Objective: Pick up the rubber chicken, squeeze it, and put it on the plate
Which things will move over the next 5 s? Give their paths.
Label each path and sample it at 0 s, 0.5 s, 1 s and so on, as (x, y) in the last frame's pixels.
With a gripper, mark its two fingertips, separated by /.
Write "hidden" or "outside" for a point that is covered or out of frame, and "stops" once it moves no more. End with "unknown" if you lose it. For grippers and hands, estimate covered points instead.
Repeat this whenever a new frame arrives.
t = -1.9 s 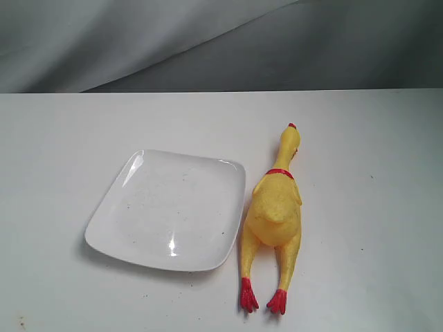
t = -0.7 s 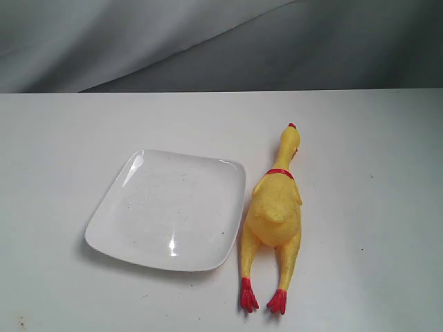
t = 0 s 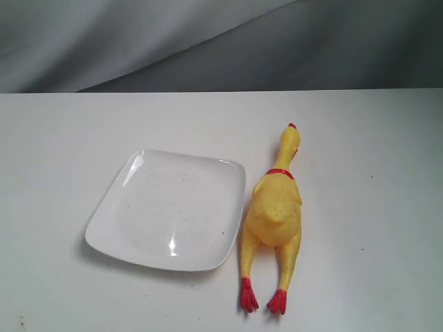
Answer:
yellow rubber chicken: (274, 215) (274, 215) (274, 215) (274, 215) (273, 214) (264, 212) (254, 205) (258, 177) (299, 149) (248, 196) (241, 200)
white square plate: (170, 210) (170, 210) (170, 210) (170, 210) (169, 210) (163, 210) (145, 210) stops
robot's right gripper: outside (441, 117)/(441, 117) (333, 231)/(345, 227) (302, 249)/(332, 238) (279, 263)/(308, 250) (268, 261)/(294, 249) (275, 255)/(285, 251) (295, 209)/(304, 204) (362, 189)/(372, 181) (334, 229)/(341, 217) (326, 238)/(333, 227)

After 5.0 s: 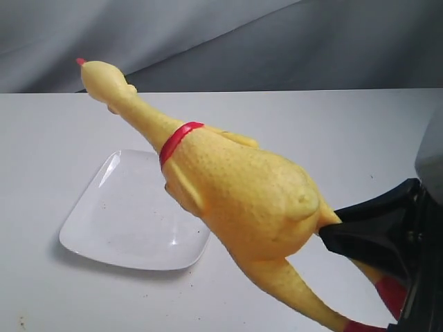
yellow rubber chicken: (241, 200) (221, 232) (213, 194) (209, 192) stops
robot's left gripper: outside outside/(10, 232) (91, 139)/(114, 231) (101, 125)/(119, 211) (139, 108)/(150, 189) (152, 126)/(159, 172) (150, 126)/(157, 169) (146, 99)/(164, 182) (153, 129)/(160, 168) (147, 109)/(162, 183) (151, 130)/(159, 169)
robot's right gripper: (326, 238)/(333, 227) (287, 267)/(294, 259) (289, 229)/(294, 221) (286, 227)/(290, 219) stops

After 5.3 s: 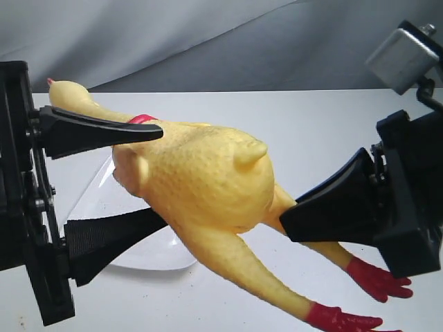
yellow rubber chicken: (208, 191) (207, 188) (207, 187) (205, 169) (195, 130) (187, 162) (179, 195) (174, 214) stops
robot's left gripper: (147, 108)/(162, 184) (150, 125)/(159, 165) (151, 128)/(158, 163) (88, 50)/(132, 146) outside stops
robot's right gripper: (286, 226)/(290, 219) (286, 226)/(290, 219) (286, 225)/(290, 218) (283, 192)/(287, 186) (241, 162)/(246, 159) (211, 208)/(215, 206) (206, 232)/(222, 222) (245, 197)/(258, 189) (391, 28)/(391, 28) outside outside

